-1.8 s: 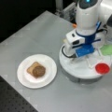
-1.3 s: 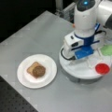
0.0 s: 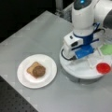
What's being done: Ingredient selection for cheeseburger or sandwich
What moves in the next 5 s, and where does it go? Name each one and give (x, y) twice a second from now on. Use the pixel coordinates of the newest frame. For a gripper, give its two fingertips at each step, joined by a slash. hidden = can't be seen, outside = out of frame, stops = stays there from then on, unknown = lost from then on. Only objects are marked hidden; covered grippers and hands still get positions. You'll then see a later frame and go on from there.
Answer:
gripper: (77, 58)/(91, 53) (79, 55)/(94, 49) (79, 53)/(94, 49) (78, 50)/(94, 47) (76, 47)/(93, 47) (72, 44)/(87, 47) (67, 36)/(81, 39) (59, 30)/(71, 31) (58, 30)/(69, 29) (59, 32)/(67, 31) (61, 36)/(68, 35)

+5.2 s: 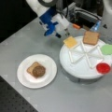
gripper: (61, 38)/(68, 36) (64, 40)/(71, 38) (66, 42)/(72, 39) (66, 42)/(72, 39) (68, 43)/(73, 39) (68, 43)/(74, 39) (68, 43)/(74, 39) (67, 41)/(73, 38) stops

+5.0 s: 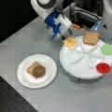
yellow cheese slice: (70, 42) (71, 41) (71, 40) (70, 35) (68, 31) (64, 28) (59, 33) (48, 42) (44, 49) (38, 57) (36, 58)
gripper: (68, 41)/(73, 37) (69, 40)/(71, 38) (70, 39)/(70, 39) (69, 37)/(69, 37) (67, 28)/(67, 28) (62, 25)/(62, 25) (57, 31)/(57, 31) (46, 39)/(47, 40) (42, 47)/(42, 47) (37, 55)/(37, 55) (34, 56)/(35, 56)

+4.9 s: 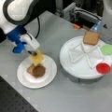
yellow cheese slice: (37, 58) (33, 61) (33, 62) (34, 63) (35, 65) (35, 65) (35, 66) (36, 67) (37, 69) (38, 69) (38, 69)
gripper: (35, 56)/(35, 56) (32, 59)/(32, 59) (31, 60)/(31, 60) (32, 61)/(32, 61) (33, 63)/(33, 63) (33, 63)/(33, 63) (33, 64)/(33, 64) (34, 64)/(34, 64) (33, 64)/(34, 64) (30, 64)/(36, 64) (28, 62)/(34, 61)

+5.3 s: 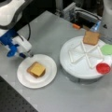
gripper: (26, 58)/(32, 57) (24, 54)/(32, 55) (28, 48)/(37, 51) (44, 42)/(53, 46) (60, 37)/(70, 44) (69, 39)/(80, 48) (72, 43)/(84, 52) (73, 44)/(85, 53) (75, 46)/(87, 54) (76, 47)/(88, 56) (78, 47)/(89, 56)

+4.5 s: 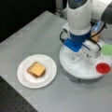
gripper: (76, 47)/(88, 56) (78, 47)/(89, 56) (78, 48)/(89, 57) (79, 50)/(91, 58) (81, 52)/(93, 60) (81, 52)/(92, 60) (82, 51)/(94, 60) stops

